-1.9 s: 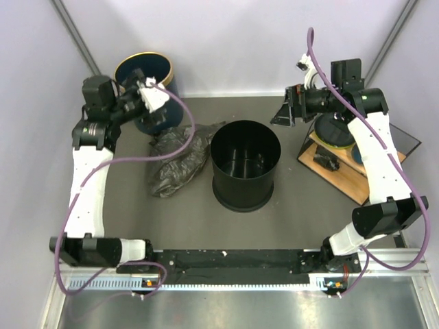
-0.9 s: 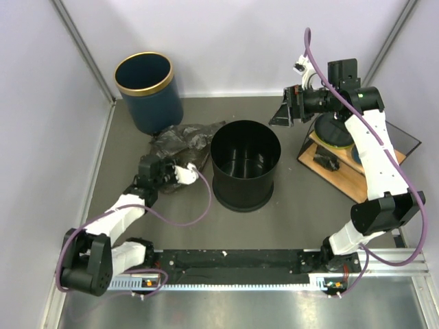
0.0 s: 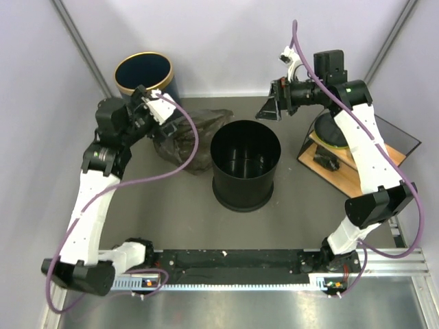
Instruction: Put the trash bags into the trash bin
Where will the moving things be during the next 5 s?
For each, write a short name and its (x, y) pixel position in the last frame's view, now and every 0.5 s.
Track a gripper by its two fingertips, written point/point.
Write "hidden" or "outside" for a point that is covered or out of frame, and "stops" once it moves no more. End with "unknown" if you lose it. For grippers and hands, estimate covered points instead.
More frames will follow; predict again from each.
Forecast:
dark translucent trash bag: (191, 139) (190, 149) (189, 148) (186, 138) (187, 127) (201, 122) (214, 118) (224, 120) (227, 132) (237, 144) (240, 154)
robot's left gripper: (151, 99)/(171, 120) (178, 127)/(190, 148) (167, 136)/(178, 153) (161, 113)/(161, 113) (147, 81)/(147, 81) (134, 51)/(134, 51) (158, 58)/(158, 58) (192, 80)/(192, 80) (191, 95)/(191, 95) (206, 110)/(206, 110) (208, 128)/(208, 128)
robot's right gripper: (255, 117)/(267, 108) (256, 121)/(269, 113) (257, 121)/(270, 113) (257, 121)/(270, 113) (256, 119)/(269, 110) (227, 113)/(238, 98) (234, 101)/(234, 101) (294, 121)/(294, 121) (275, 132)/(275, 132) (287, 132)/(287, 132) (285, 141)/(285, 141)

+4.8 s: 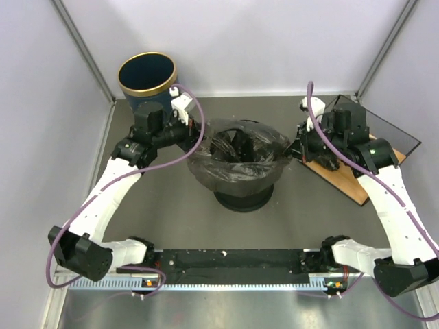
dark translucent trash bag: (239, 157) (241, 148) (242, 148) (240, 155) (242, 161) (244, 165) (244, 164) (245, 159) (247, 149) stops
robot's left gripper: (206, 136)/(206, 136) (212, 104)/(212, 104) (202, 141)/(203, 142) (194, 150)/(206, 171) (188, 166)/(201, 184) (190, 157)/(198, 185) (208, 163)/(210, 186) (210, 143)/(210, 143) (204, 121)/(204, 121) (207, 140)/(207, 140) (208, 141)/(208, 141)
robot's right gripper: (285, 151)/(285, 151) (293, 119)/(293, 119) (291, 159)/(291, 159) (290, 161)/(290, 161) (292, 163)/(292, 163) (293, 155)/(293, 155) (292, 150)/(292, 150) (291, 140)/(291, 140) (287, 135)/(287, 135) (287, 141)/(288, 140) (285, 135)/(285, 135)

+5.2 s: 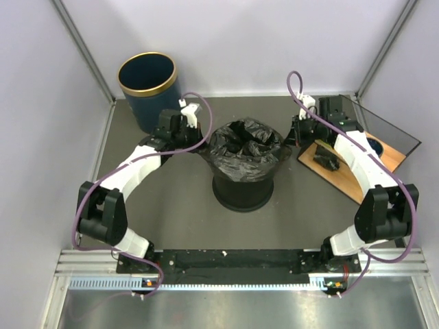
dark translucent trash bag: (246, 149) (244, 157) (237, 163) (225, 165) (225, 167) (224, 168) (223, 168) (222, 168) (222, 172) stops
black trash bin: (245, 165) (244, 170) (239, 175) (226, 176) stops
robot's left gripper: (208, 146)/(208, 146) (202, 165)/(202, 165) (196, 168)/(196, 168) (193, 159)/(193, 159) (189, 182)/(189, 182) (181, 184)/(186, 189) (168, 163)/(178, 181) (180, 184)/(185, 204) (190, 201)/(190, 201) (179, 198)/(182, 214) (179, 178)/(187, 195)
robot's right gripper: (284, 143)/(284, 143) (286, 159)/(286, 159) (274, 176)/(274, 176) (257, 169)/(257, 169) (270, 177)/(270, 177) (271, 185)/(274, 183) (270, 177)/(278, 160) (258, 182)/(259, 175) (261, 191)/(261, 191) (268, 209)/(271, 191) (267, 182)/(272, 159)

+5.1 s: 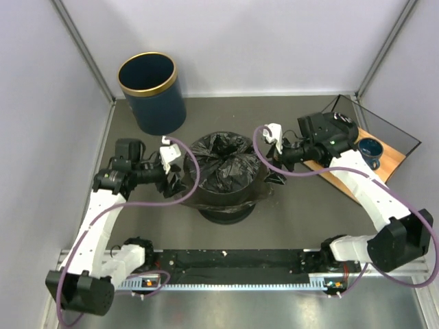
black trash bin: (224, 178) (225, 176) (225, 174) (226, 172) (226, 172) (225, 172) (225, 170) stops
robot's left gripper: (181, 171)/(189, 187) (191, 160)/(195, 179) (192, 175)/(192, 175) (188, 189)/(188, 189) (172, 167)/(178, 182) (178, 160)/(185, 180) (193, 160)/(195, 177) (190, 177)/(190, 177) (188, 177)/(188, 179) (180, 157)/(185, 181) (192, 169)/(192, 169)
robot's right gripper: (263, 179)/(267, 157) (258, 180)/(257, 159) (260, 171)/(260, 171) (263, 182)/(263, 182) (268, 193)/(273, 173) (264, 175)/(268, 153) (257, 177)/(256, 159) (263, 174)/(263, 174) (262, 180)/(262, 178) (263, 174)/(265, 152) (256, 169)/(256, 169)

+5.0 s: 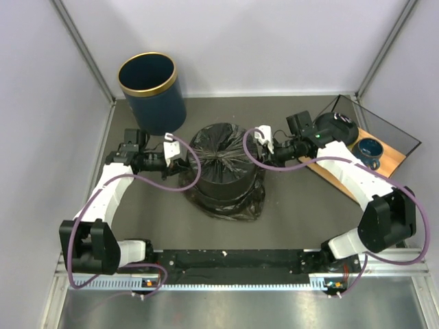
robot's left gripper: (192, 169)/(192, 169) (188, 171)/(190, 183) (166, 148)/(175, 161) (160, 138)/(172, 145) (160, 144)/(172, 151) (160, 144)/(172, 151) (164, 139)/(175, 147) (208, 138)/(216, 149) (230, 143)/(231, 145) (228, 161)/(228, 161) (224, 174)/(224, 174)
robot's right gripper: (257, 169)/(257, 169) (261, 185)/(262, 168) (260, 145)/(264, 132) (216, 155)/(216, 155) (227, 182)/(227, 182) (226, 186)/(226, 186) (222, 166)/(222, 166) (246, 119)/(254, 112) (260, 118)/(270, 112) (261, 124)/(273, 119) (263, 125)/(275, 117)

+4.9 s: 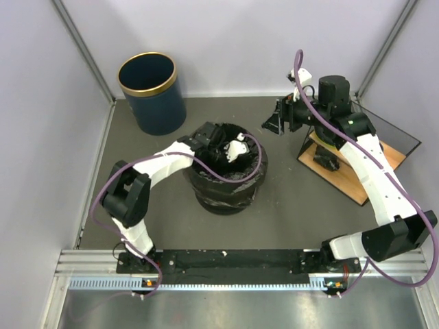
dark translucent trash bag: (226, 167) (226, 166) (225, 164) (224, 163) (222, 159) (225, 156) (226, 156) (226, 156) (226, 157) (228, 157) (230, 158)
robot's left gripper: (225, 172)/(225, 172) (220, 176)/(221, 179) (228, 145)/(230, 153) (206, 171)/(207, 178) (203, 183)/(204, 189) (209, 161)/(210, 171) (218, 144)/(221, 155) (190, 118)/(200, 125) (179, 122)/(190, 127) (181, 125)/(192, 127) (189, 146)/(193, 146)
robot's right gripper: (263, 125)/(275, 117) (262, 128)/(275, 119) (262, 131)/(275, 121) (264, 130)/(277, 121) (267, 129)/(280, 120) (266, 130)/(280, 120) (266, 128)/(271, 124) (240, 159)/(241, 151) (246, 182)/(247, 175) (247, 189)/(248, 180) (246, 184)/(247, 175)

